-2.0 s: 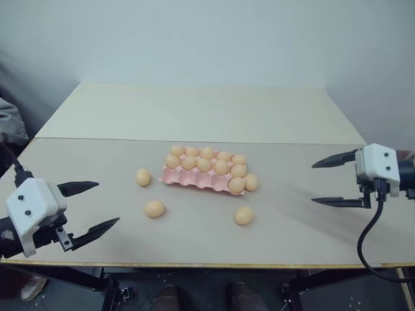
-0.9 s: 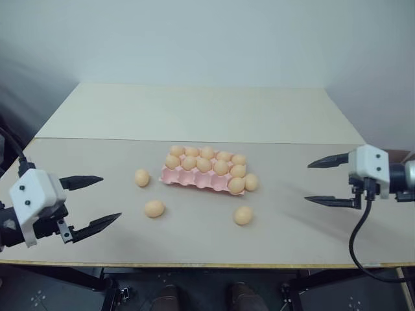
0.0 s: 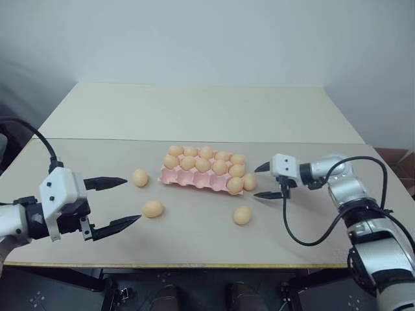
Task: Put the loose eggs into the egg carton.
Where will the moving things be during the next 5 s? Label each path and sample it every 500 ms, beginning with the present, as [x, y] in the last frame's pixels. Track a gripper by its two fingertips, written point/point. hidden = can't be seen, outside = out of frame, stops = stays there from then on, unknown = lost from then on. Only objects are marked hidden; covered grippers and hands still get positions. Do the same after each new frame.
beige egg: [249, 182] [249, 182] [257, 181] [238, 160] [219, 175] [220, 183] stops
beige egg: [243, 215] [243, 215] [244, 216] [241, 215] [243, 216] [244, 216] [244, 216] [245, 216] [245, 216] [246, 216] [234, 194]
left gripper: [128, 181]/[142, 215] [128, 180]/[142, 215] [126, 181]/[141, 214] [134, 182]/[147, 216] stops
right gripper: [254, 171]/[253, 195] [246, 170]/[245, 192] [254, 172]/[253, 189] [237, 150]/[233, 170] [215, 164]/[213, 185] [224, 164]/[221, 191] [277, 185]/[275, 216] [285, 193]/[282, 225] [263, 197]/[260, 227] [245, 200]/[243, 227] [232, 181]/[229, 205]

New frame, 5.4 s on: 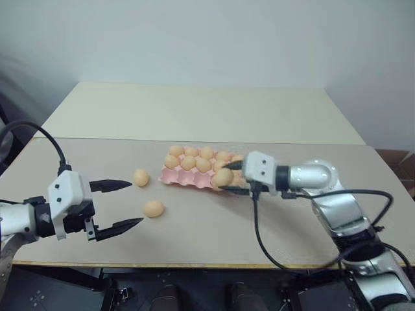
beige egg: [224, 177] [204, 177] [203, 178] [202, 178] [203, 178] [207, 178] stops
beige egg: [154, 209] [154, 209] [155, 208] [155, 208] [156, 208] [161, 204] [171, 191] [181, 178] [189, 170] [190, 173] [191, 176]
left gripper: [132, 184]/[144, 218] [130, 186]/[142, 220] [126, 189]/[139, 223] [116, 199]/[132, 230] [119, 197]/[135, 226] [146, 188]/[159, 212] [165, 178]/[175, 198] [184, 168]/[191, 183] [190, 163]/[196, 176] [156, 170]/[166, 188] [122, 177]/[137, 200]
right gripper: [222, 167]/[218, 187] [202, 164]/[199, 187] [216, 160]/[213, 189] [274, 184]/[275, 218] [282, 190]/[284, 224] [282, 191]/[283, 225] [284, 191]/[282, 225] [286, 192]/[282, 225] [288, 195]/[283, 227] [288, 193]/[283, 225] [287, 191]/[283, 223]

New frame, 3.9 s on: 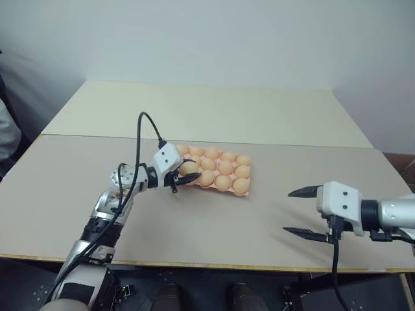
beige egg: [189, 170] [190, 173] [191, 175] stops
beige egg: hidden hidden hidden [147, 176] [147, 176] [147, 176] [147, 176] [146, 176] [144, 176] [151, 168] [166, 170]
left gripper: [196, 161]/[202, 174] [163, 168]/[172, 185] [129, 175]/[143, 197] [97, 180]/[115, 207] [93, 167]/[118, 186] [123, 162]/[145, 175] [141, 165]/[161, 177] [148, 168]/[163, 177] [148, 168]/[160, 176] [157, 160]/[168, 169] [171, 155]/[182, 168]

